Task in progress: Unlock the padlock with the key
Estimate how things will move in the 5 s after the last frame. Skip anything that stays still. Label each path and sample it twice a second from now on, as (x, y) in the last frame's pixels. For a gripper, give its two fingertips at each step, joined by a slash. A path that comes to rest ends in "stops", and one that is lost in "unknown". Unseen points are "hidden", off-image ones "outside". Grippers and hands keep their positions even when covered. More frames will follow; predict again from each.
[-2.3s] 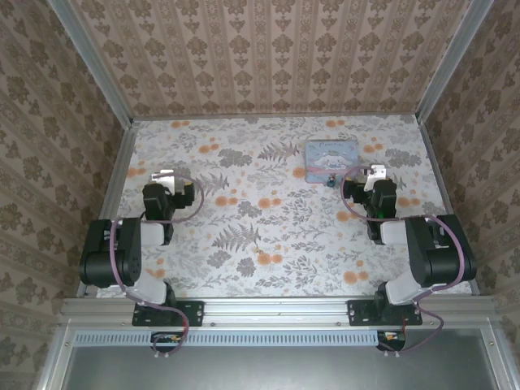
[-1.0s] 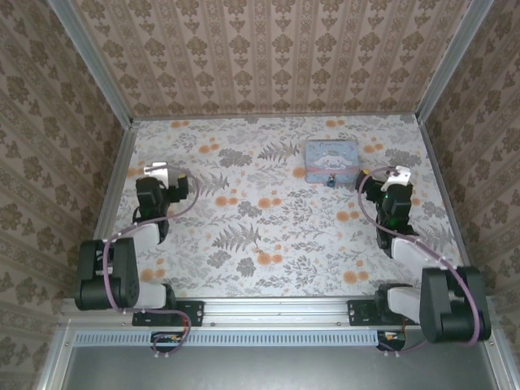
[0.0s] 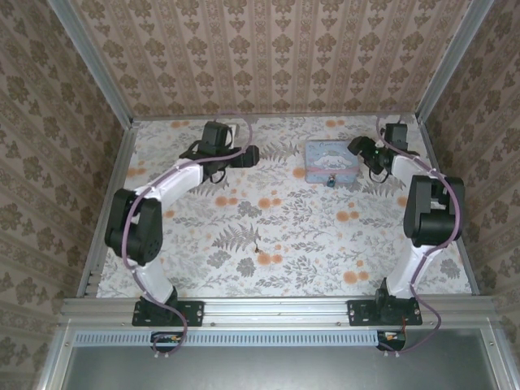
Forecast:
blue and pink tin box: (331, 161) (304, 165) (277, 175) (271, 187) stops
small blue padlock: (331, 181) (307, 185) (279, 196) (274, 209) stops
robot's left gripper: (229, 155)/(254, 154) (243, 159)/(265, 154) (248, 162)/(268, 156) (244, 185)/(266, 178) (238, 182)/(259, 174) (222, 178)/(243, 169) (206, 197)/(228, 187) (197, 202)/(219, 193) (198, 211)/(221, 200) stops
robot's right gripper: (351, 148)/(365, 161) (316, 156)/(329, 164) (288, 166)/(301, 171) (284, 181)/(297, 188) (286, 190)/(304, 200) (286, 199)/(311, 199) (280, 223)/(305, 219) (298, 207)/(329, 200) (268, 239)/(284, 232) (256, 255)/(267, 248) (255, 253)/(265, 245)

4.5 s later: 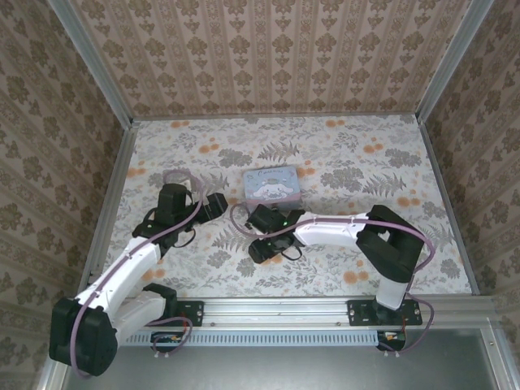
robot's left gripper: (200, 210)/(223, 201) (200, 210)/(223, 201) (201, 213)/(223, 203) (204, 213)/(226, 203) (224, 221)/(244, 212) (250, 218)/(267, 211) (257, 209)/(272, 203) (266, 211)/(275, 207) (271, 210)/(272, 209) (270, 209)/(274, 208) (272, 210)/(277, 208)
robot's right gripper: (256, 255)/(267, 248) (255, 253)/(265, 245) (259, 249)/(263, 246) (261, 246)/(262, 246) (267, 239)/(268, 239) (274, 219)/(274, 219) stops

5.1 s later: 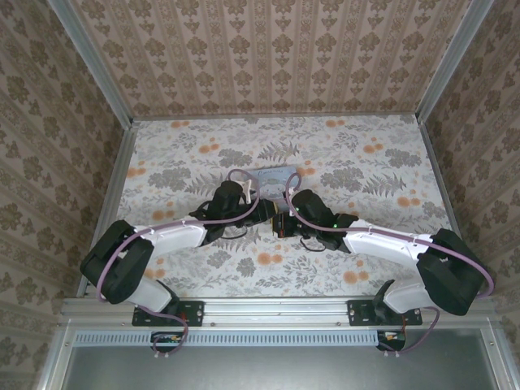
small silver key on ring: (273, 218) (270, 204) (267, 191) (268, 181) (268, 174) stops
robot's left gripper: (273, 210)/(276, 209) (275, 209)/(275, 209) (266, 177)/(266, 177) (267, 164)/(267, 164) (266, 158)/(266, 158) stops
robot's right gripper: (273, 222)/(273, 222) (272, 221)/(276, 221) (288, 194)/(297, 198) (281, 177)/(285, 178) (271, 172)/(273, 174) stops

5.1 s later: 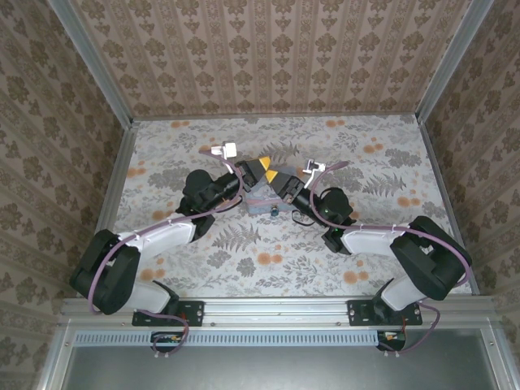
small silver key on ring: (266, 174) (266, 173) (262, 179) (263, 179) (265, 182) (269, 185) (270, 184) (271, 185) (270, 187) (271, 184) (271, 182)
robot's left gripper: (268, 159)/(268, 159) (268, 159)/(268, 159) (262, 164)/(262, 164) (257, 164)/(262, 164) (251, 172)/(259, 170) (265, 179)/(272, 176) (267, 175)/(270, 174) (271, 176)/(272, 176) (270, 171)/(270, 171) (273, 167)/(273, 167) (275, 167)/(275, 167)
robot's right gripper: (267, 172)/(269, 174) (265, 175)/(266, 176) (266, 178)/(266, 179) (269, 177)/(269, 177) (270, 185)/(270, 185) (271, 185)/(271, 185) (272, 187)/(272, 187) (272, 187)/(272, 187) (288, 184)/(291, 186) (281, 178)/(282, 178) (273, 183)/(274, 183)

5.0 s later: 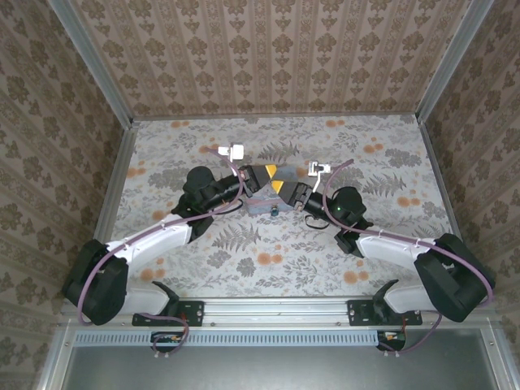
robot's left gripper: (275, 168)/(275, 168) (277, 169)/(277, 169) (277, 169)/(277, 169) (276, 167)/(276, 167) (276, 166)/(276, 166) (275, 165)/(275, 165) (276, 168)/(276, 168) (275, 167)/(275, 167) (272, 176)/(272, 176) (257, 171)/(266, 171) (225, 173)/(239, 168)

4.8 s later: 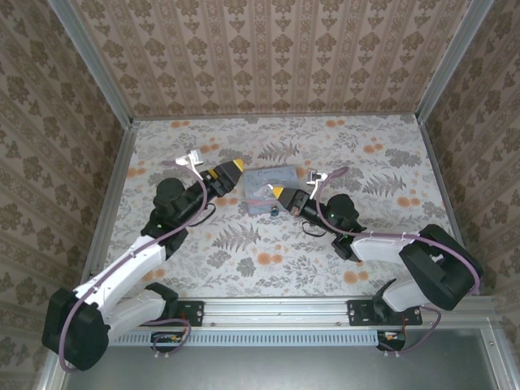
blue and pink tin box: (271, 190) (271, 190) (271, 190) (271, 190) (273, 186) (275, 183) (276, 179) stops
small blue padlock: (275, 211) hidden hidden hidden hidden hidden (271, 197) stops
small silver key on ring: (270, 187) (271, 182) (273, 177) (275, 171) stops
robot's left gripper: (230, 165)/(241, 162) (231, 191)/(248, 188) (251, 226)/(271, 228) (262, 217)/(279, 222) (266, 211)/(282, 216) (273, 203)/(289, 207) (273, 200)/(287, 202) (276, 200)/(292, 203) (277, 199)/(291, 201) stops
robot's right gripper: (274, 189)/(275, 189) (274, 171)/(275, 172) (275, 163)/(275, 163) (276, 169)/(276, 169) stops

